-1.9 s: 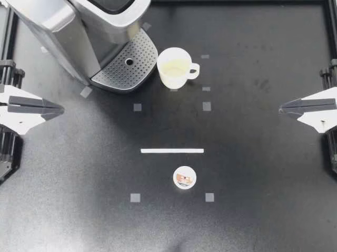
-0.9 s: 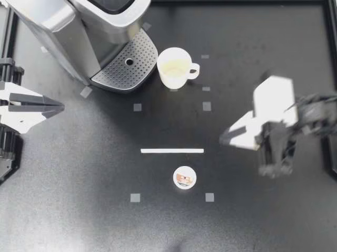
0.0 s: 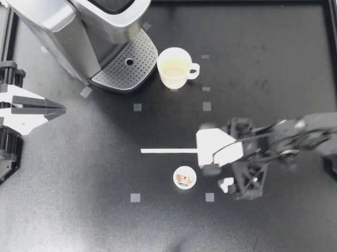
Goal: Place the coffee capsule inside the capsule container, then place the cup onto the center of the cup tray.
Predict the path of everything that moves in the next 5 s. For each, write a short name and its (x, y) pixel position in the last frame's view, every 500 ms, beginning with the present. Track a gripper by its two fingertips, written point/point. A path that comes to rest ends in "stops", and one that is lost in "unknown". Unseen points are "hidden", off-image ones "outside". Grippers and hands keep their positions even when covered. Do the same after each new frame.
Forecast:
coffee capsule: (185, 177) (185, 177) (185, 177) (185, 177) (184, 177) (183, 177) (187, 172) (195, 166) (204, 159) stops
robot's left gripper: (63, 110)/(62, 114) (63, 111)/(63, 115) (63, 111)/(63, 115) (64, 111)/(63, 116) (64, 111)/(63, 115) (66, 110)/(65, 114) (113, 88)/(113, 92) (124, 55)/(125, 59) (135, 54)/(136, 57) (131, 51)/(132, 53) (126, 40)/(127, 42)
robot's right gripper: (221, 189)/(217, 148) (205, 197)/(201, 157) (193, 198)/(189, 159) (186, 198)/(182, 159) (183, 192)/(180, 165) (181, 189)/(179, 165) (186, 188)/(185, 163) (194, 175)/(195, 151) (203, 169)/(204, 145) stops

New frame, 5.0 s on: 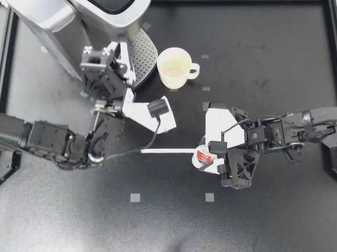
coffee capsule: (203, 157) (203, 157) (203, 157) (203, 157) (203, 157) (203, 157) (198, 137) (184, 86) (167, 37) (150, 12) (142, 8)
silver coffee machine lid: (112, 8) (111, 7) (108, 5) (103, 2) (98, 2) (94, 2) stops
robot's left gripper: (126, 40)/(127, 42) (127, 30)/(128, 33) (120, 19)/(121, 22) outside outside outside outside outside outside stops
robot's right gripper: (203, 168)/(203, 144) (202, 168)/(203, 144) (202, 168)/(203, 144) (202, 168)/(203, 144) (202, 168)/(203, 144) (202, 168)/(203, 144) (199, 167)/(200, 142) (187, 130)/(190, 104) (169, 49)/(177, 20) (150, 22)/outside (140, 21)/outside

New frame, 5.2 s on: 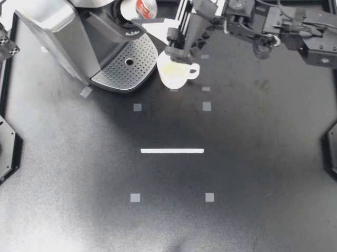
coffee capsule: (139, 8) (136, 9) (133, 10) (130, 11) (130, 12) (130, 12) (128, 11) (125, 9) hidden hidden hidden
silver coffee machine lid: (92, 2) (92, 2) (92, 2) (92, 2) (92, 2) (92, 2) (92, 2) (99, 3) (107, 4) (109, 6) (112, 8)
robot's left gripper: outside outside outside outside outside outside outside outside outside (114, 2)/(116, 5) (128, 20)/(130, 23)
robot's right gripper: (138, 19)/outside (136, 20)/outside (131, 21)/outside (125, 29)/outside (138, 30)/outside (167, 59)/(176, 16) (194, 58)/(199, 33) (196, 59)/(201, 35) (196, 58)/(201, 33) (198, 59)/(203, 35) (201, 63)/(206, 39)

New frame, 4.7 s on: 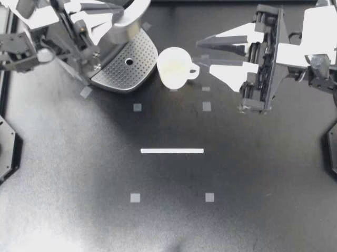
white cup: (176, 68) (176, 68) (176, 68) (176, 68) (176, 68) (176, 68) (176, 68) (176, 68) (170, 64) (163, 58) (155, 53)
robot's left gripper: (120, 11)/(122, 14) (117, 4)/(120, 7) outside (72, 27)/(74, 31) (61, 44)/(63, 48) (44, 17)/(46, 21) (40, 10)/(42, 14) (41, 9)/(43, 12) (40, 7)/(42, 11) (40, 7)/(42, 11) (36, 3)/(38, 7)
robot's right gripper: (198, 60)/(203, 36) (208, 61)/(213, 37) (220, 37)/(226, 15) (211, 52)/(213, 29) (201, 68)/(203, 42) (198, 72)/(201, 47) (198, 75)/(200, 51) (194, 78)/(196, 54) (194, 77)/(196, 62) (195, 71)/(195, 67) (180, 57)/(180, 53)

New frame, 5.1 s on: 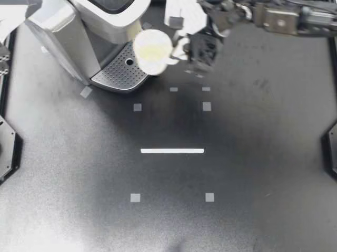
white cup: (154, 52) (140, 50) (140, 50) (137, 53) (135, 56) stops
robot's left gripper: (34, 3)/(36, 7) (31, 3)/(34, 6) (31, 3)/(34, 7) (33, 4)/(36, 8) (34, 4)/(36, 8) (35, 5)/(37, 9) (35, 5)/(37, 9) outside outside outside outside
robot's right gripper: (175, 55)/(175, 51) (160, 53)/(160, 50) (159, 54)/(160, 50) (159, 64)/(159, 61) (153, 58)/(154, 55) (152, 58)/(152, 54) (150, 68)/(154, 43) (168, 69)/(172, 44) (193, 75)/(198, 50) (199, 72)/(206, 46) (200, 72)/(206, 45)

